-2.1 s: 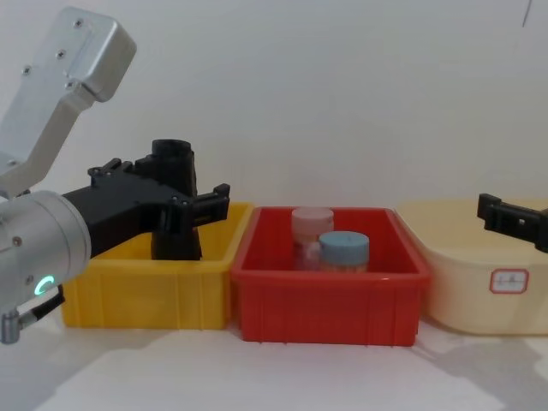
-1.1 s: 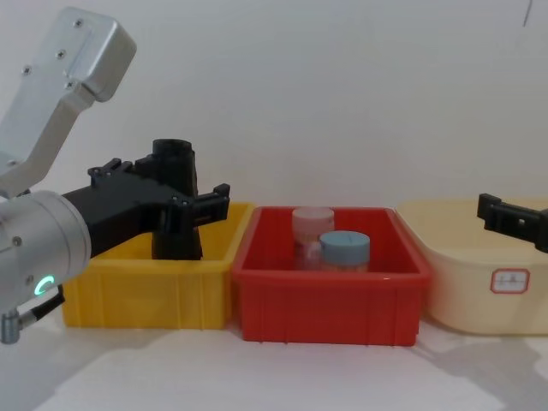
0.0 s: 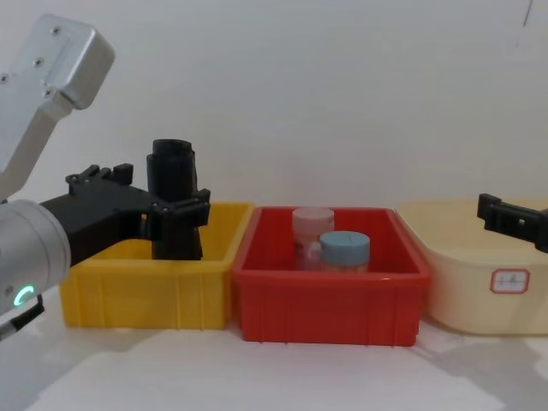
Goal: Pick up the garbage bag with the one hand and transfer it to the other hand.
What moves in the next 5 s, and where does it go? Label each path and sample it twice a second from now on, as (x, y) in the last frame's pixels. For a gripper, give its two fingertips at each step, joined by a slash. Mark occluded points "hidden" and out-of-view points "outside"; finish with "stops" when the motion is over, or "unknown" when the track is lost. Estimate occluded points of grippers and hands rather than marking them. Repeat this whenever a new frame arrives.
black garbage bag roll: (175, 229) (175, 229) (175, 229) (175, 229) (175, 229) (180, 229) (186, 202) (219, 142) (292, 115) (374, 98) (405, 102)
robot's left gripper: (137, 170)/(209, 197) (122, 177)/(194, 199) (118, 171)/(187, 189) (132, 171)/(198, 187) (153, 180)/(210, 189) (175, 183)/(205, 185) (183, 161)/(207, 163) (216, 91)/(239, 95) (297, 49)/(319, 53) (380, 45)/(403, 47) (411, 49)/(434, 49)

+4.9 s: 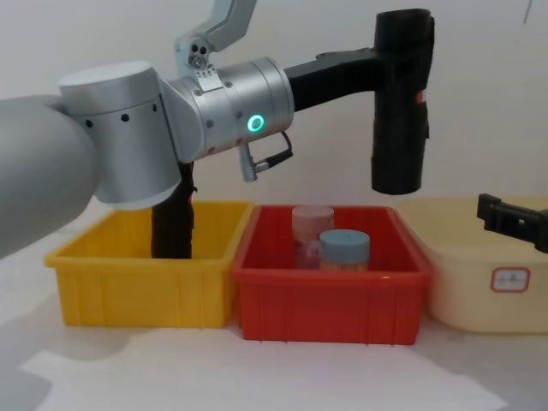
black garbage bag roll: (402, 101) (418, 106) (423, 107) (425, 108) (426, 108) (426, 108) (426, 108) (426, 108) (427, 107) (432, 104) (450, 103)
robot's left gripper: (405, 47)/(428, 48) (421, 52)/(445, 52) (426, 53)/(450, 53) (428, 53)/(452, 53) (428, 54)/(452, 53) (428, 54)/(452, 53) (428, 54)/(452, 53) (428, 54)/(452, 53) (428, 54)/(452, 53) (425, 53)/(457, 53) (411, 54)/(472, 53)
robot's right gripper: (479, 196)/outside (478, 192)/outside (448, 176)/(525, 162) (411, 187)/(485, 172) (398, 174)/(469, 160) (387, 165)/(458, 153) (376, 160)/(445, 148) (372, 164)/(438, 153) (385, 167)/(425, 161) (391, 164)/(430, 159) (403, 158)/(442, 154)

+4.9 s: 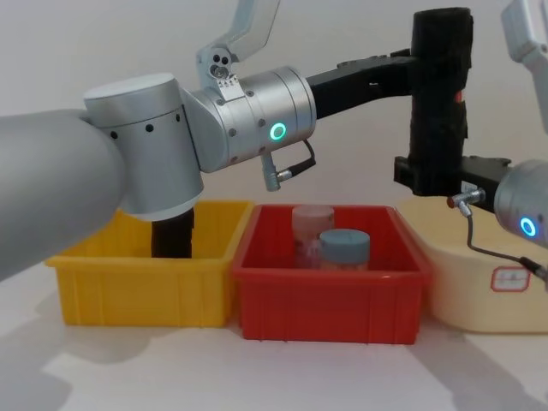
black garbage bag roll: (439, 102) (493, 107) hidden hidden hidden hidden hidden hidden hidden hidden hidden
robot's left gripper: (414, 53)/(470, 53) (410, 54)/(474, 53) (410, 54)/(474, 53) (410, 54)/(474, 53) (410, 54)/(474, 53) (404, 52)/(468, 51) (358, 47)/(424, 52) (286, 33)/(356, 43) (218, 27)/(291, 42) (196, 24)/(270, 41) (189, 23)/(264, 40)
robot's right gripper: (398, 159)/(438, 154) (440, 160)/(479, 158) (521, 160)/outside outside outside outside (518, 112)/outside (449, 130)/(519, 111) (385, 152)/(453, 132) (339, 208)/(403, 183) (311, 235)/(374, 209)

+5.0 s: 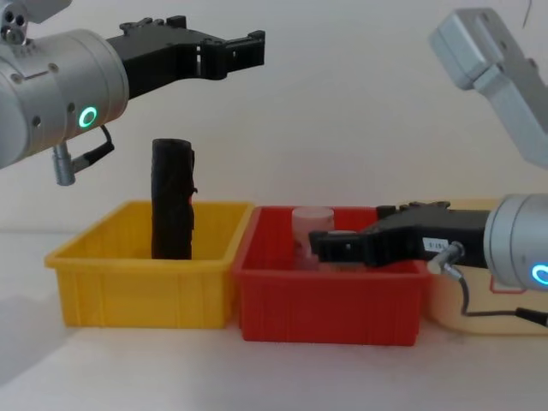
toothpick jar with blue lid: (344, 273) (344, 273) (344, 273) (344, 273) (342, 273) (339, 272) (330, 273) (321, 274) (325, 255) (371, 159) (462, 130)
robot's right gripper: (311, 235)/(374, 209) (302, 235)/(364, 212) (311, 231)/(371, 214) (321, 231)/(380, 216) (318, 237)/(377, 221) (309, 243)/(368, 227) (299, 248)/(355, 232) (302, 245)/(339, 236) (307, 225)/(345, 218) (354, 127)/(393, 125) (450, 97)/(491, 92)

